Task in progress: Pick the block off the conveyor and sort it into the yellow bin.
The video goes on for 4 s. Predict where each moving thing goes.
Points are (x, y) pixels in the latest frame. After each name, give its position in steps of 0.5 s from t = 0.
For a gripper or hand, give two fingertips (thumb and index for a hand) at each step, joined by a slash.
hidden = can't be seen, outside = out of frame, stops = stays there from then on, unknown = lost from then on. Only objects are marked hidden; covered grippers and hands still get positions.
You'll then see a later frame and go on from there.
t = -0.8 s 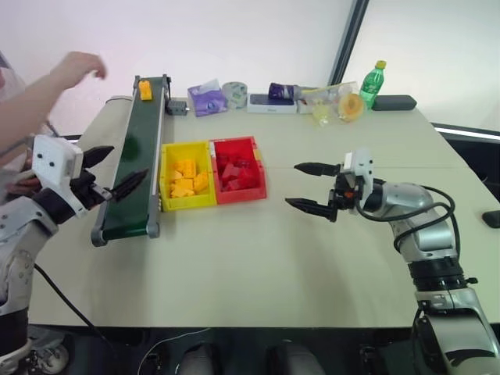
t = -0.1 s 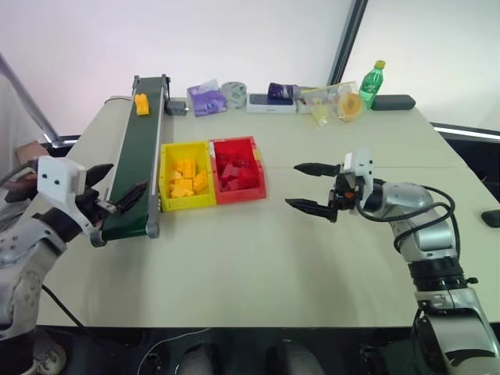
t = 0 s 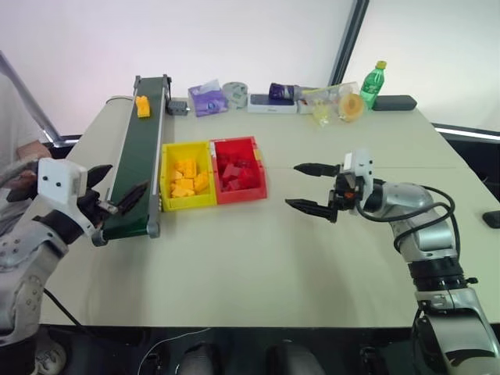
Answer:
yellow toy block: (143, 107) (141, 118) (137, 132) (134, 146) (132, 164) (128, 184) (128, 189) (156, 165) (182, 174)
left gripper: (112, 166)/(148, 182) (112, 167)/(147, 185) (103, 170)/(140, 185) (95, 173)/(134, 184) (89, 180)/(130, 184) (98, 183)/(140, 184) (112, 188)/(138, 186) (143, 165)/(164, 162) (141, 154)/(175, 153)
hand on the right: (21, 159)/(29, 173) (19, 154)/(17, 173) (19, 151)/(14, 169) (20, 148)/(12, 165) (18, 146)/(6, 164) (18, 145)/(4, 162) (16, 143)/(2, 160) (14, 150)/(2, 171) (4, 185)/(2, 211)

